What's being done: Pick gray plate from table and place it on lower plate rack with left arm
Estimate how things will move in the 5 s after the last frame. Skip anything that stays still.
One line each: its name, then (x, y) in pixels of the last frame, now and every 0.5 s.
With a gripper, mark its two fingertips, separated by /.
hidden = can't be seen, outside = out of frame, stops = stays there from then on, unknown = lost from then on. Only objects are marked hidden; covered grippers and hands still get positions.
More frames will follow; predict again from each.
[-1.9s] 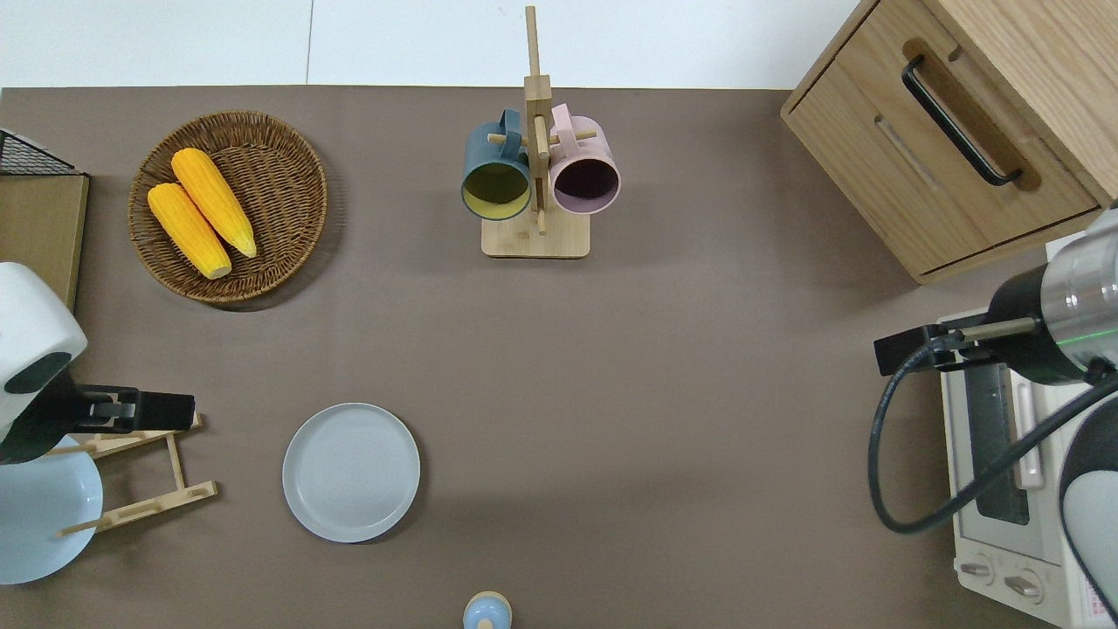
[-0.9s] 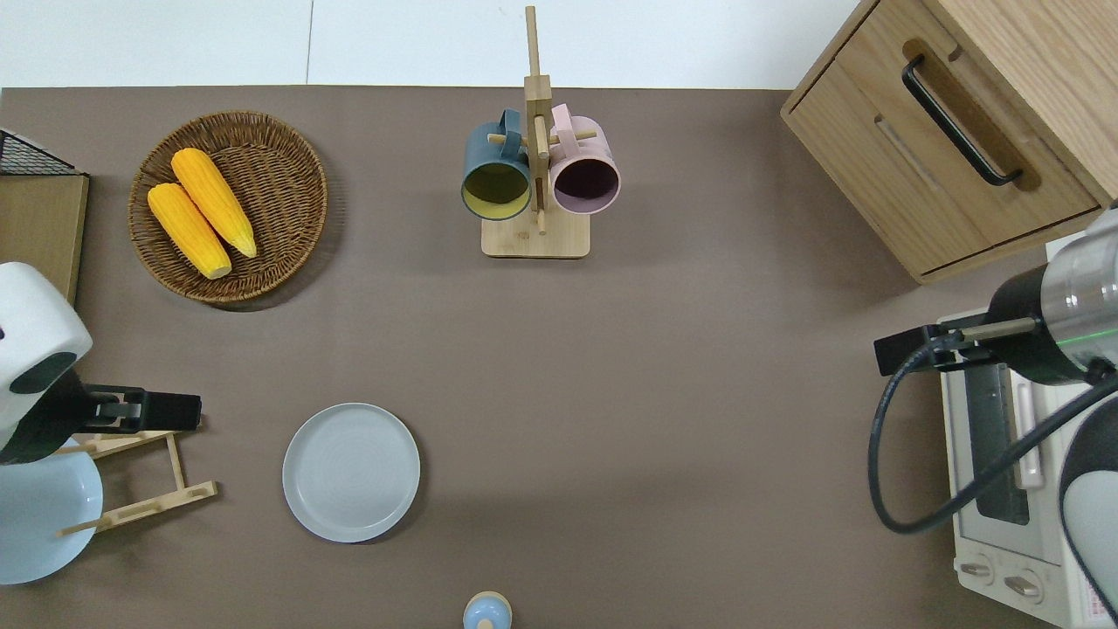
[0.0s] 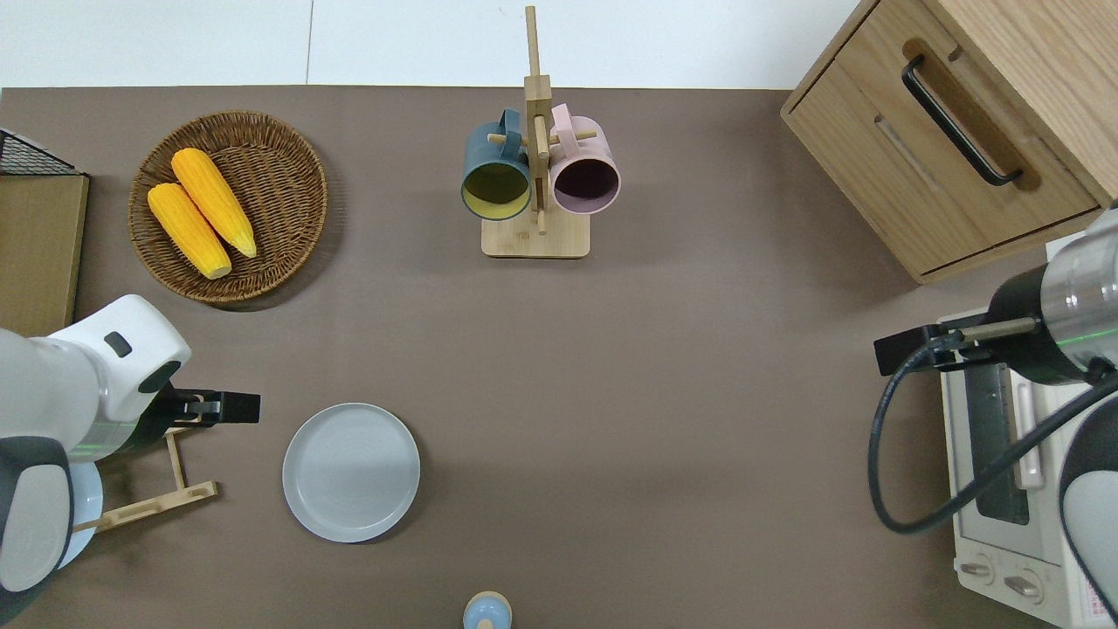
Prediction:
robot's left gripper: (251, 412)/(168, 414) (272, 429)/(197, 431) (301, 447)/(231, 448) (317, 453)/(251, 453) (330, 451)/(268, 451) (338, 452)/(279, 451) (324, 449)/(301, 449) (317, 450)/(310, 450) (317, 450)/(309, 449) (305, 446)/(300, 446) (293, 444)/(291, 444)

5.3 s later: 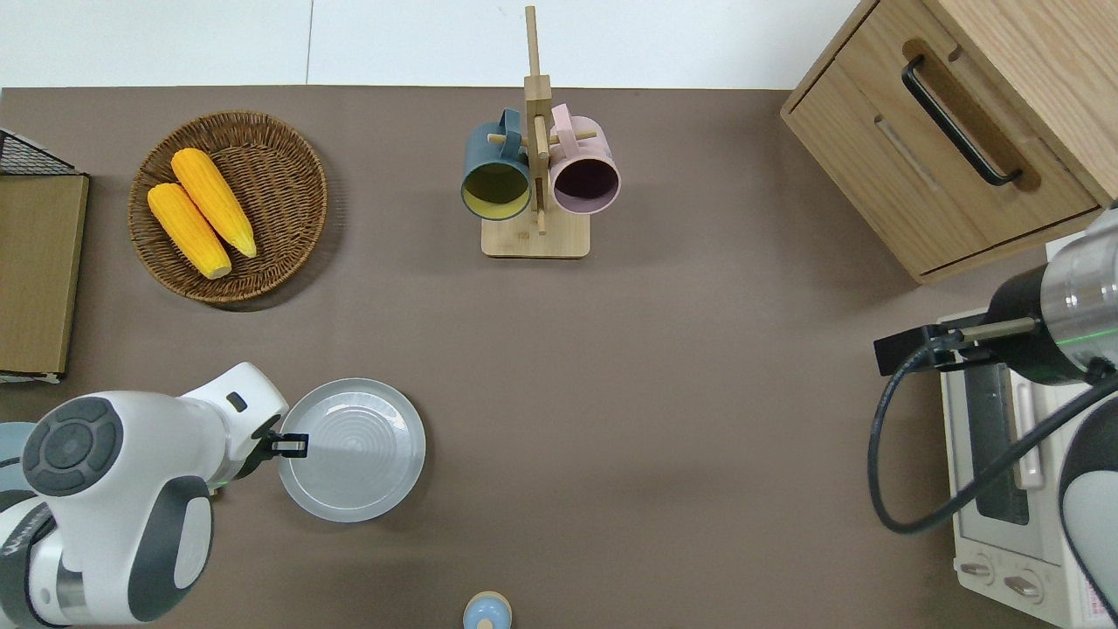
gray plate: (351, 449) (324, 443) (278, 439) (197, 446) (117, 453) (97, 459) (76, 466) (63, 470) hidden hidden hidden
robot's left gripper: (286, 446)/(283, 446) (250, 439)/(247, 439) (193, 435)/(189, 435) (109, 441)/(106, 441) (18, 449)/(14, 449) outside outside outside outside (4, 487)/outside (34, 488)/(30, 489)

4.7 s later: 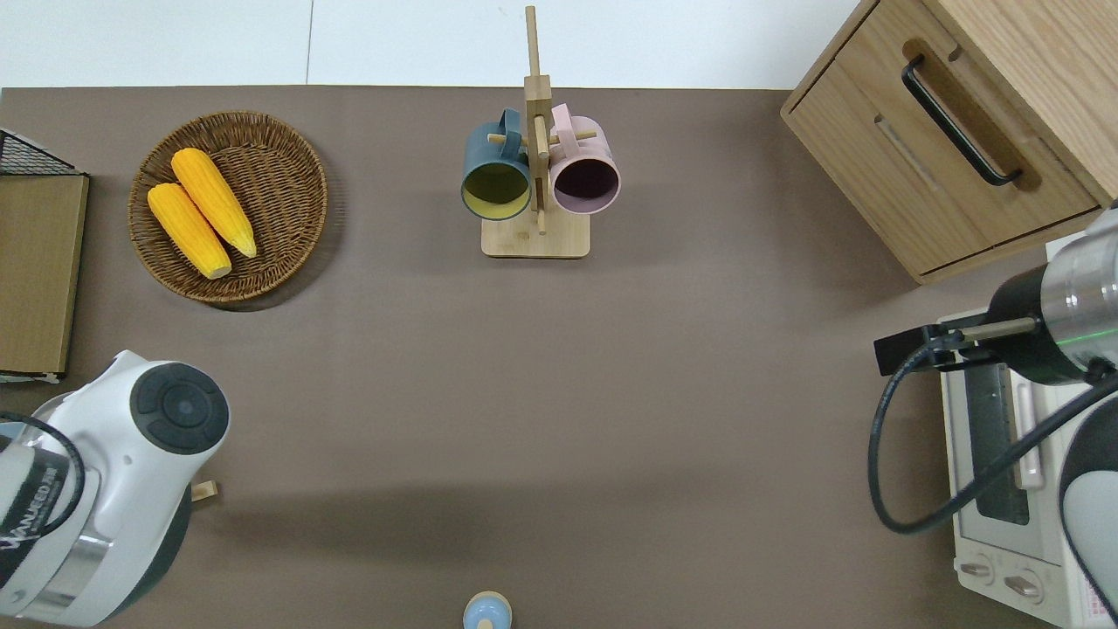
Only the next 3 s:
robot's left gripper: (14, 486)/(10, 487) (42, 487)/(39, 488) (60, 484)/(55, 485) (100, 475)/(30, 490) (111, 450)/(15, 470) (151, 416)/(48, 439) (194, 382)/(91, 410)

